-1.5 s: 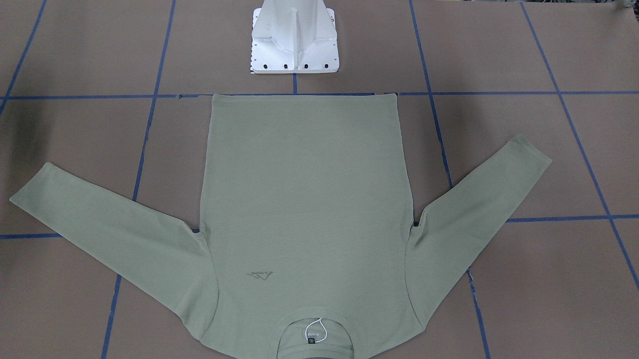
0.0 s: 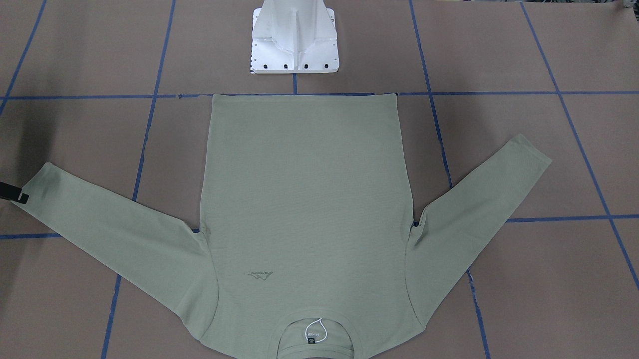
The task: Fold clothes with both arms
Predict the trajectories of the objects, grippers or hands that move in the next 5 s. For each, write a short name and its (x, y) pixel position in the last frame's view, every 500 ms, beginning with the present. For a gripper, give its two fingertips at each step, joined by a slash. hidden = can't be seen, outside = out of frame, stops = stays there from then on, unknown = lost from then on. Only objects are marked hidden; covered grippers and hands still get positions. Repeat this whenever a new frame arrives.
green long-sleeve shirt: (298, 231) (298, 231) (298, 231) (298, 231) (298, 231) (298, 231) (302, 232) (311, 233) (320, 232) (325, 231) (327, 229)
robot's right gripper: (25, 200)/outside (30, 202)/outside (28, 202)/(6, 199) (28, 202)/(8, 199) (23, 201)/(18, 200) (26, 200)/(24, 200) (68, 206)/(66, 205) (159, 221)/(157, 221) (274, 237)/(272, 237) (357, 225)/(355, 224) (396, 206)/(394, 206)

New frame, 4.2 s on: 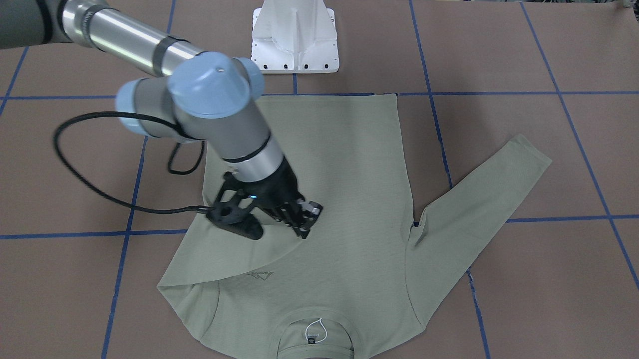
robot's left gripper: outside outside outside outside outside outside outside/(601, 174) (603, 180)/(571, 175) (574, 176)/(546, 172) (568, 169)/(542, 167) (558, 165)/(534, 162)
robot's right gripper: (311, 234)/(309, 233) (372, 220)/(370, 220) (400, 203)/(398, 203) (401, 209)/(399, 209) (427, 211)/(408, 210) (439, 211)/(394, 209) (348, 219)/(310, 214) (269, 211)/(236, 206) (244, 206)/(212, 202) (244, 201)/(212, 199) (245, 198)/(213, 196)

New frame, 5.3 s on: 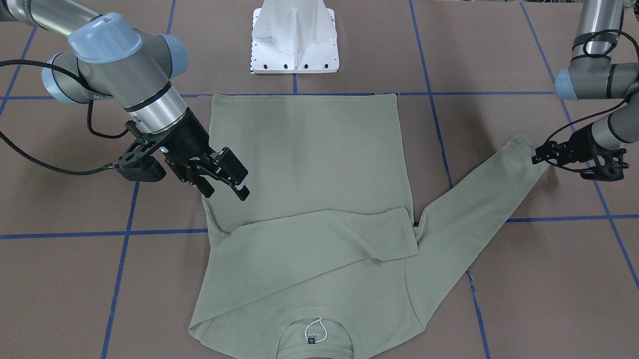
green long-sleeve shirt: (327, 229) (327, 229) (326, 230) (325, 230) (317, 232) (313, 232) (311, 231) stops
robot's left gripper: (554, 163)/(531, 161) (550, 161)/(533, 160) (531, 158)/(531, 158) (497, 147)/(496, 146) (406, 160)/(405, 160) (305, 198)/(304, 197) (254, 211)/(253, 211) (231, 203)/(230, 202) (220, 198)/(219, 198) (216, 209)/(214, 209) (221, 212)/(198, 206)
robot's right gripper: (245, 198)/(213, 196) (246, 198)/(213, 196) (245, 198)/(213, 196) (229, 204)/(197, 201) (173, 214)/(141, 210) (137, 222)/(106, 215) (88, 222)/(57, 216) stops

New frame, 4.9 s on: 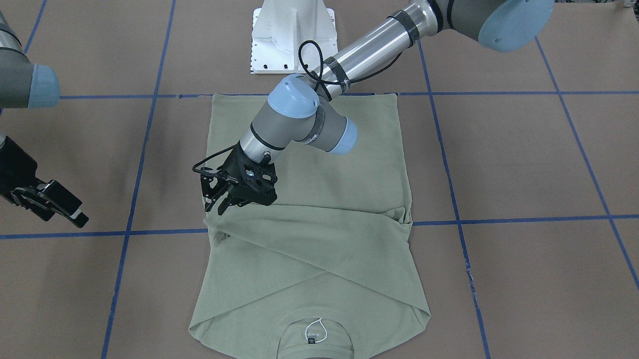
robot's left gripper: (217, 213)/(203, 210) (243, 198)/(211, 192) (300, 170)/(275, 163) (342, 145)/(319, 137) (355, 141)/(333, 135) (356, 141)/(334, 135) (357, 142)/(335, 136) (356, 137)/(335, 132) (380, 117)/(362, 117) (391, 100)/(372, 104) (395, 98)/(377, 104)
robot's right gripper: (85, 224)/(53, 218) (103, 211)/(73, 204) (160, 151)/(132, 147) (220, 103)/(194, 99) (230, 96)/(207, 90) (232, 101)/(212, 94) (223, 103)/(216, 100) (218, 101)/(217, 101) stops

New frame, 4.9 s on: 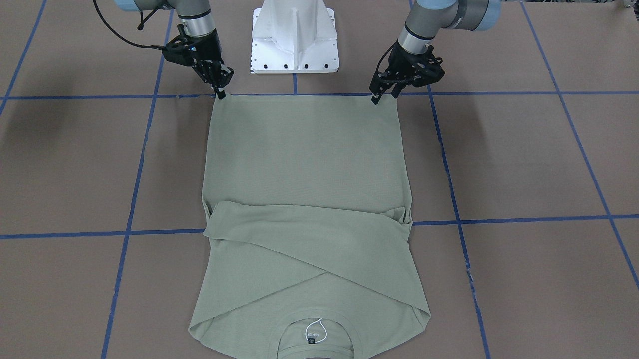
green long-sleeve shirt: (309, 230) (309, 230) (309, 230) (308, 228) (305, 215) (303, 212) (303, 217) (303, 222) (304, 231) (305, 237) (305, 240)
robot's left gripper: (393, 98)/(375, 104) (398, 97)/(380, 103) (397, 99)/(385, 103) (393, 101)/(392, 101) (378, 76)/(377, 76) (366, 48)/(365, 48) (368, 46)/(368, 46) (375, 94)/(374, 94) (398, 155)/(397, 155) (418, 206)/(417, 206) (422, 240)/(421, 240)
robot's right gripper: (222, 99)/(221, 99) (222, 99)/(221, 99) (222, 99)/(221, 99) (223, 98)/(222, 98) (220, 86)/(219, 86) (203, 62)/(202, 62) (194, 64)/(193, 64) (195, 116)/(194, 116) (194, 185)/(193, 184) (187, 232)/(186, 232) (191, 259)/(189, 259)

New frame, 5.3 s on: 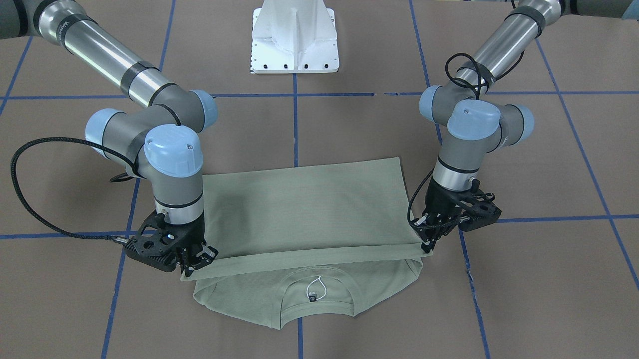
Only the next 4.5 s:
robot's left gripper: (426, 251)/(425, 251) (427, 257)/(426, 258) (428, 258)/(428, 259) (430, 259)/(429, 259) (443, 258)/(424, 263) (450, 261)/(428, 267) stops
robot's right gripper: (189, 273)/(187, 272) (189, 280)/(188, 280) (191, 282)/(190, 282) (194, 284)/(191, 283) (206, 286)/(188, 279) (201, 244)/(180, 236) (197, 201)/(176, 190) (204, 193)/(183, 180) (205, 194)/(185, 182) (208, 191)/(191, 181)

